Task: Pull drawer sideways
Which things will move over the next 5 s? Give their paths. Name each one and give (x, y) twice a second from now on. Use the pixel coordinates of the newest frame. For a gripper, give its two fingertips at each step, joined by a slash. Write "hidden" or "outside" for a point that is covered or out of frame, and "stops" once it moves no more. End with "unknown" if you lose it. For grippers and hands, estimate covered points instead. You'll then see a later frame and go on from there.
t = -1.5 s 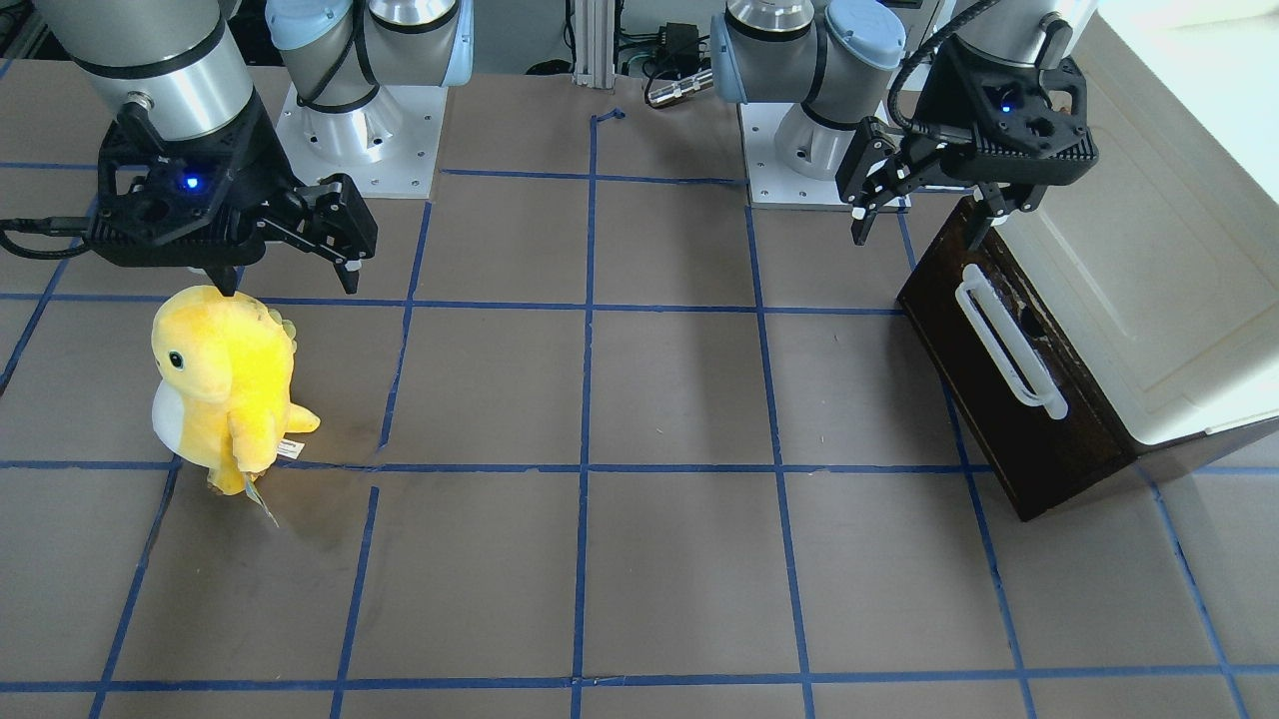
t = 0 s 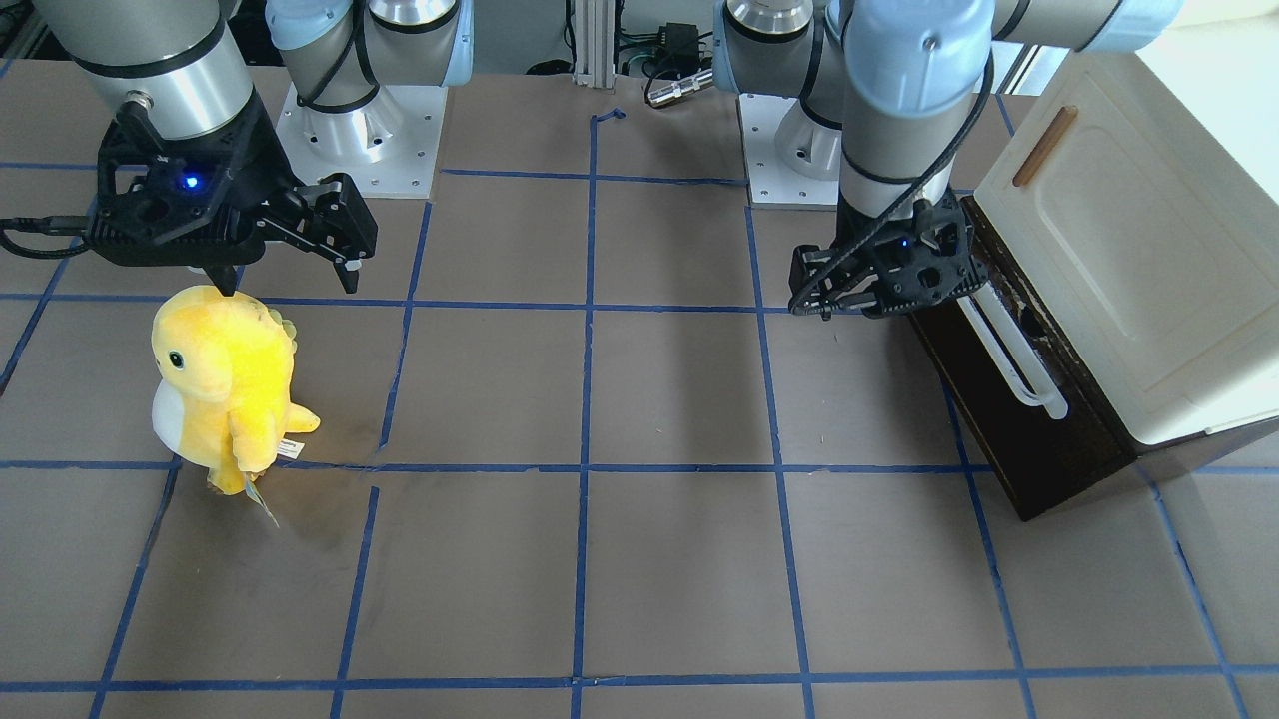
robot's left gripper: (917, 286)/(830, 311) (939, 313)/(862, 352) (943, 317)/(876, 358) (972, 304)/(906, 341) (1017, 319)/(952, 350) (1036, 336)/(972, 364) (1030, 352)/(971, 375) (1043, 348)/(984, 370) (1039, 352)/(983, 373) (1035, 354)/(988, 372) (1033, 355)/(993, 370)

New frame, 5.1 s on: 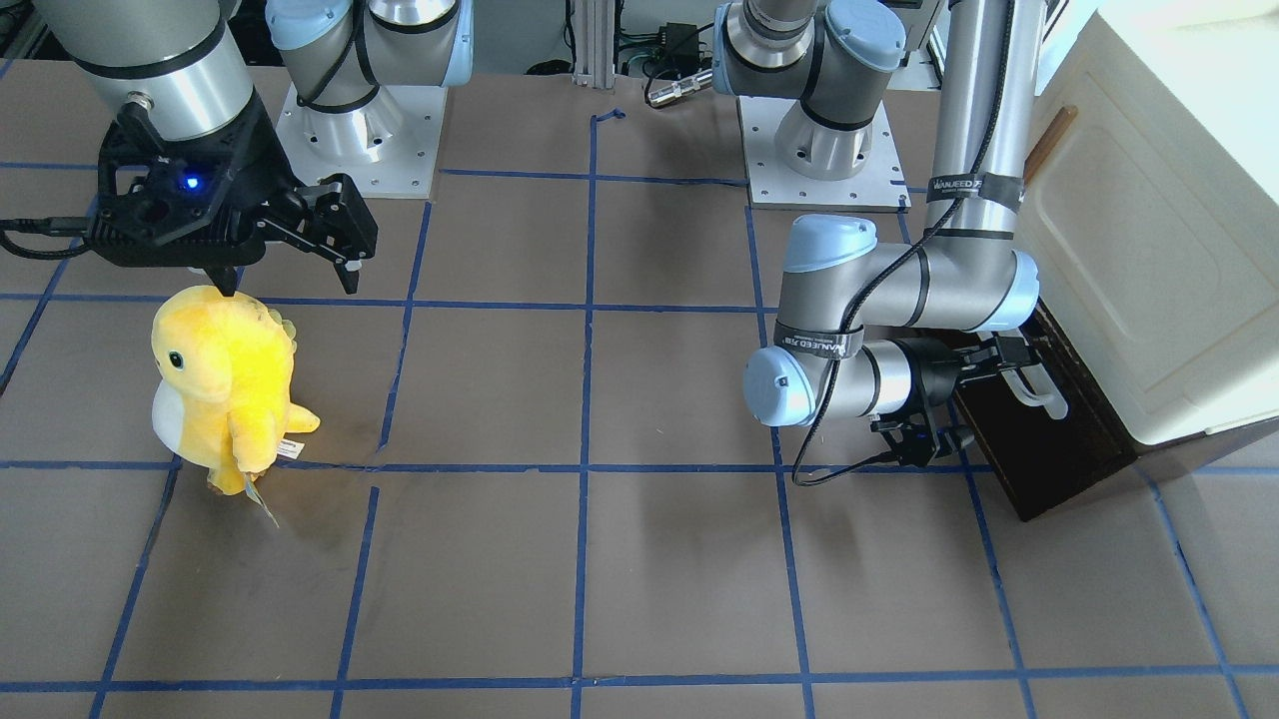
dark brown drawer with white handle: (1087, 342) (1087, 342) (1087, 342) (1087, 342) (1087, 342) (1087, 342) (1085, 343) (1079, 346) (1073, 348) (1059, 351) (1043, 354)
robot's left gripper: (1034, 354)/(993, 370) (1033, 354)/(997, 368) (1028, 357)/(999, 368) (1026, 358)/(1001, 368) (1021, 360)/(1006, 366) (1022, 361)/(1007, 367) (1021, 364)/(1006, 370) (1011, 369)/(997, 375) (1002, 373)/(987, 379) (984, 378)/(970, 384) (965, 382)/(951, 388)

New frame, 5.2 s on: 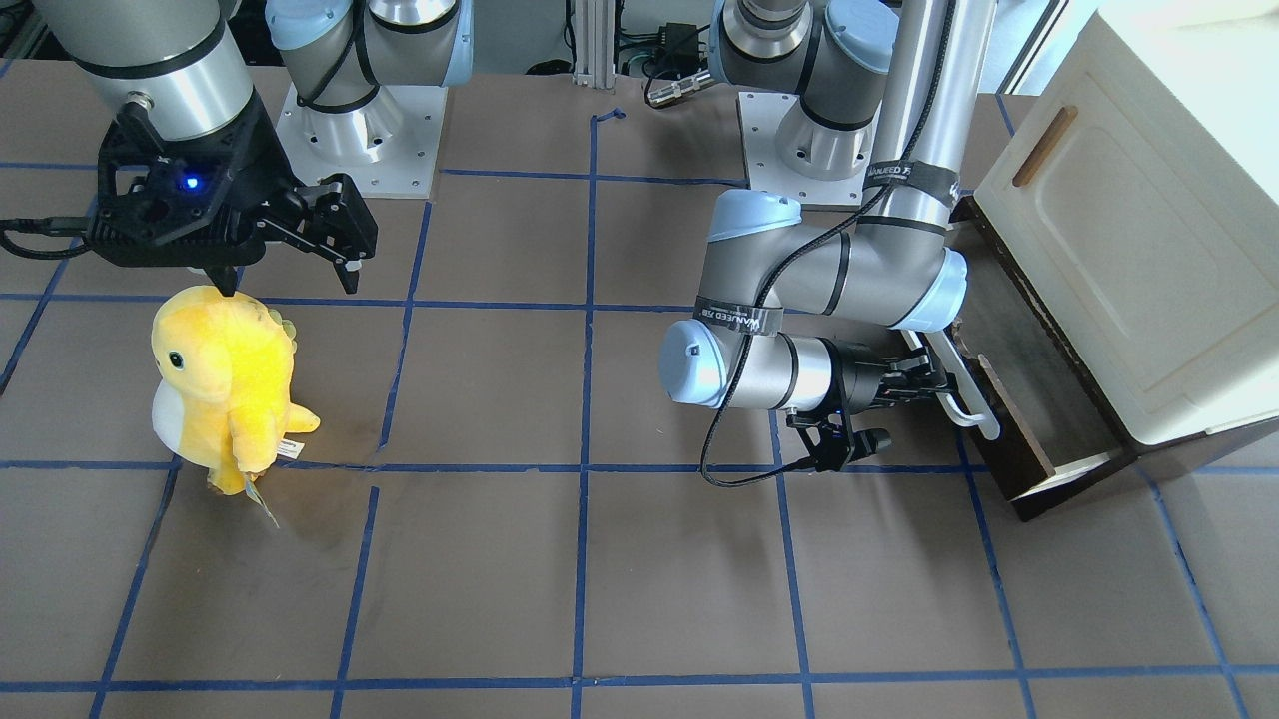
dark brown drawer with white handle: (1029, 357) (1017, 360) (1006, 362) (998, 363) stops
robot's left gripper: (955, 383)/(941, 389) (939, 386)/(925, 392) (930, 389)/(916, 395) (920, 391)/(906, 397) (916, 391)/(900, 398) (929, 385)/(884, 400) (938, 400)/(866, 414) (929, 371)/(832, 384) (921, 289)/(814, 298) (926, 274)/(823, 269) (926, 263)/(824, 254)

